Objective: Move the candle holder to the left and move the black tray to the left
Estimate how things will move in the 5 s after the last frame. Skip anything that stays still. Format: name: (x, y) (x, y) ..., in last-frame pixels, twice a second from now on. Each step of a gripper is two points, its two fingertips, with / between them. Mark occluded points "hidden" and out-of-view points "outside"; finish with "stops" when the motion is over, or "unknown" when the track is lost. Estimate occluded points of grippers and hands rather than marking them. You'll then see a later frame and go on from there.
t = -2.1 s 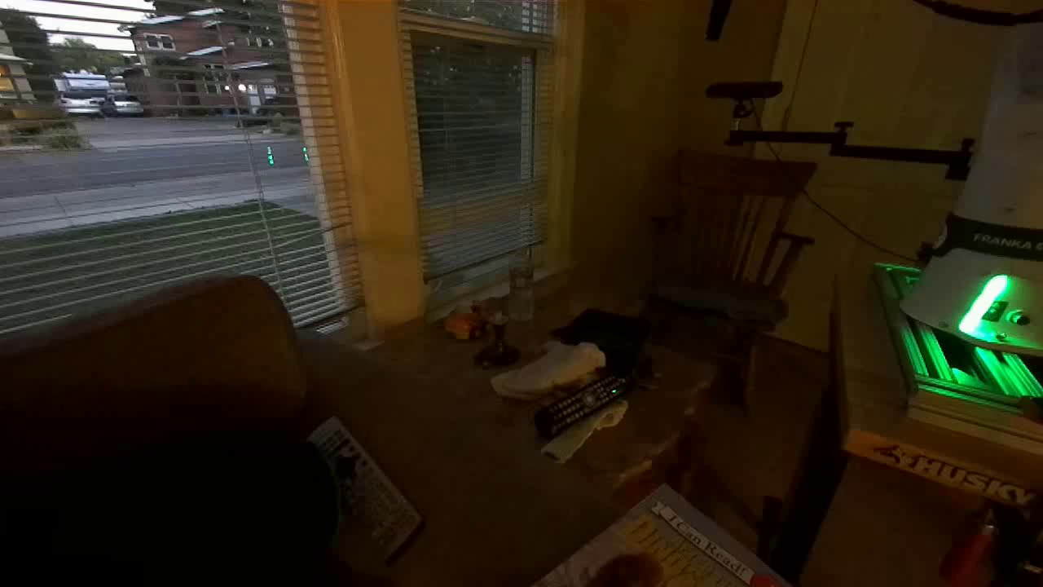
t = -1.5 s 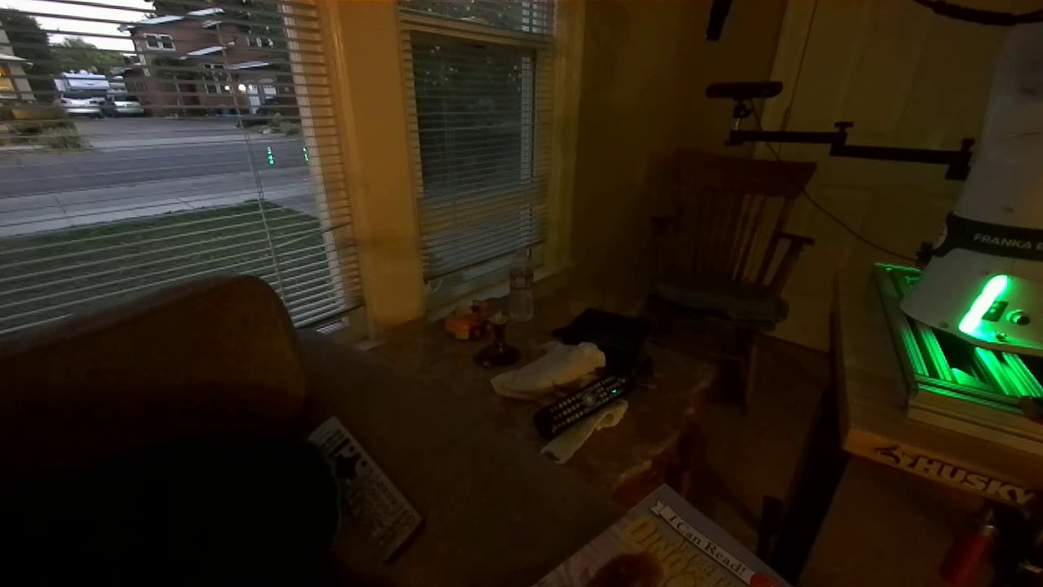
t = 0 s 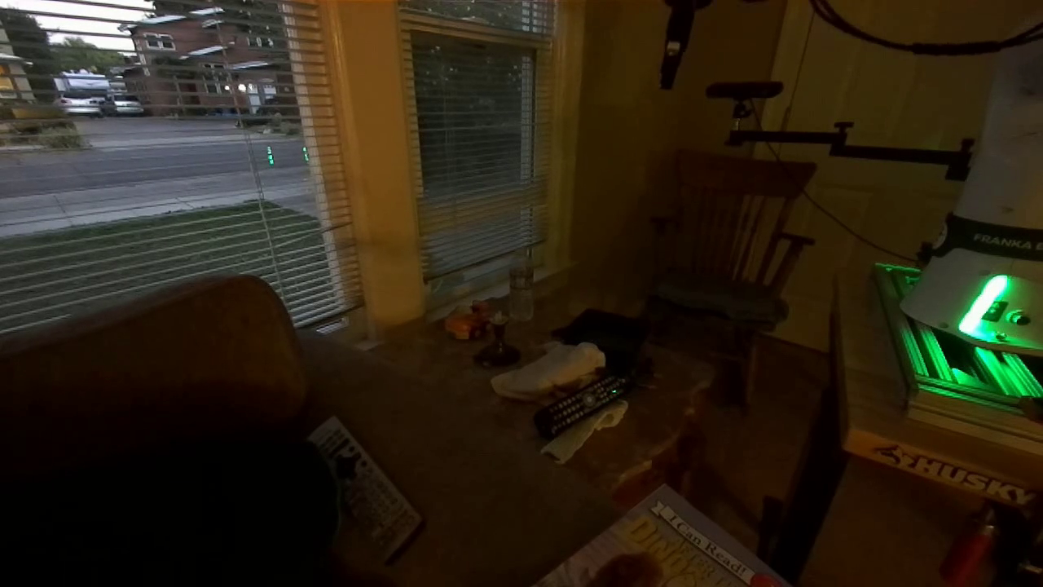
gripper: (665, 89)/(666, 76) (613, 142)/(610, 141) (597, 162)/(592, 163) (588, 169)/(580, 171) (553, 200)/(539, 204) (533, 229)/(511, 234) (527, 255)/(505, 261) (526, 271)/(506, 281) (512, 281)/(485, 289) (517, 295)/(484, 300) (520, 296)/(487, 302)

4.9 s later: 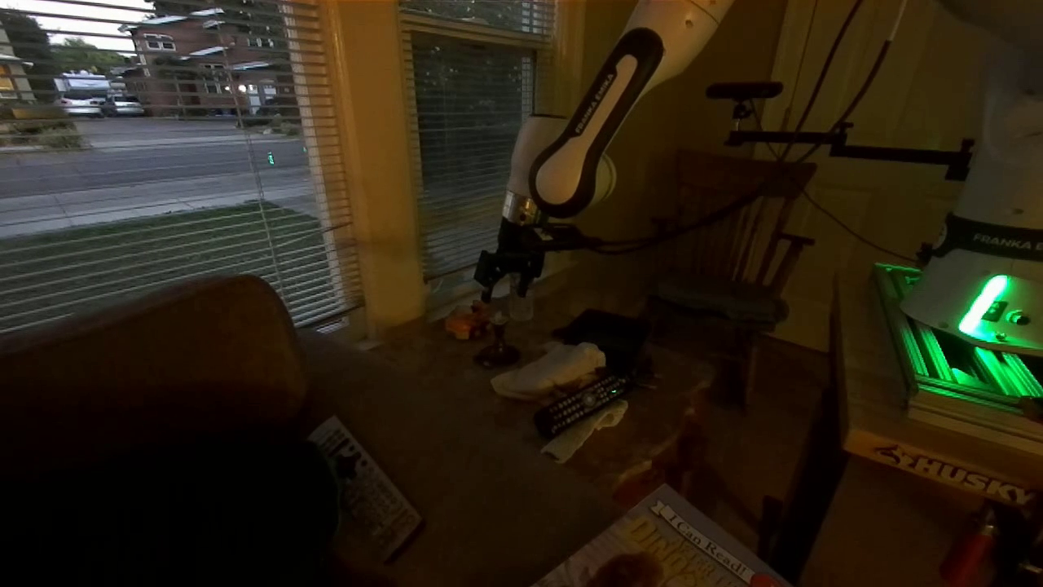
gripper: (519, 295)/(486, 301) (513, 313)/(479, 320) (505, 325)/(469, 332) (503, 338)/(467, 345) (503, 348)/(467, 354) (503, 351)/(467, 356) (503, 356)/(467, 363) (498, 362)/(470, 368) (492, 361)/(467, 366) (488, 362)/(467, 366) (481, 364)/(473, 366)

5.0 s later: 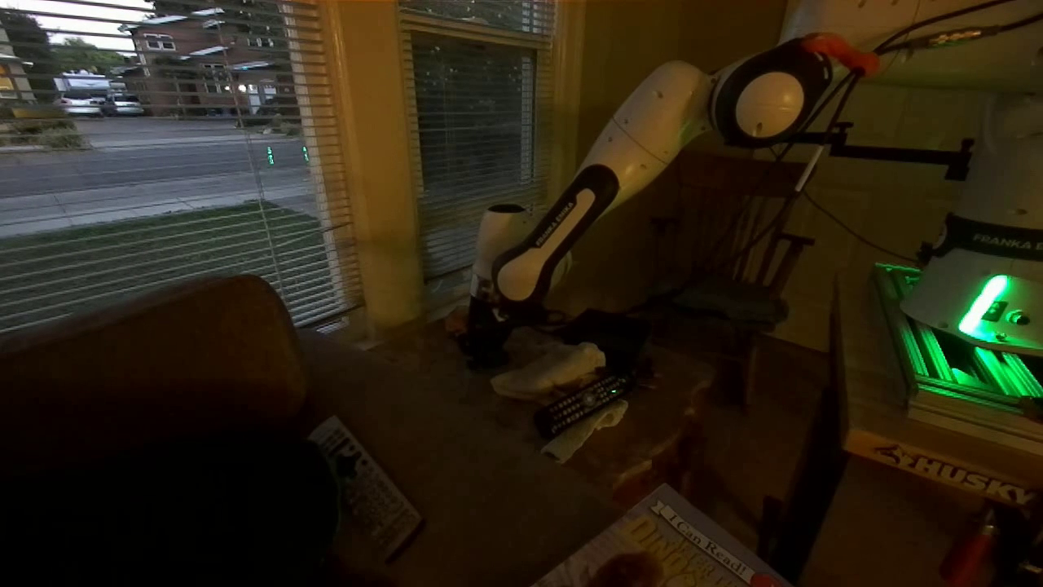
gripper: (481, 364)/(473, 366) (484, 368)/(475, 370) (478, 370)/(472, 372) (460, 359)/(454, 361) (478, 339)/(471, 340) (536, 312)/(529, 313) (589, 307)/(583, 309) (615, 306)/(608, 308) (622, 317)/(616, 318) (620, 331)/(614, 333) (606, 338)/(600, 340)

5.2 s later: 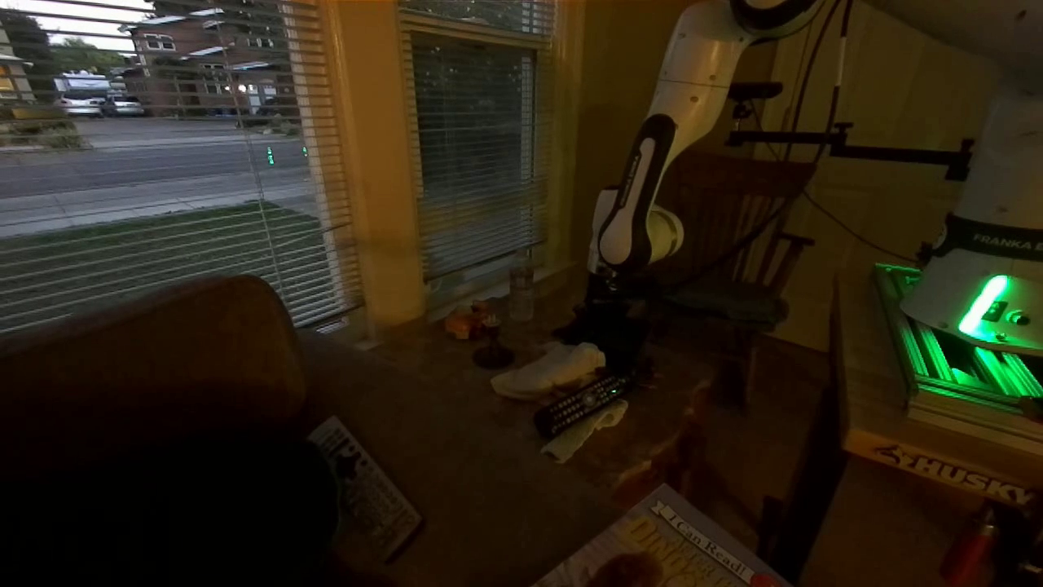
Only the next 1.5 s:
gripper: (599, 341)/(593, 342) (596, 340)/(575, 341) (592, 307)/(563, 312) (576, 277)/(553, 286)

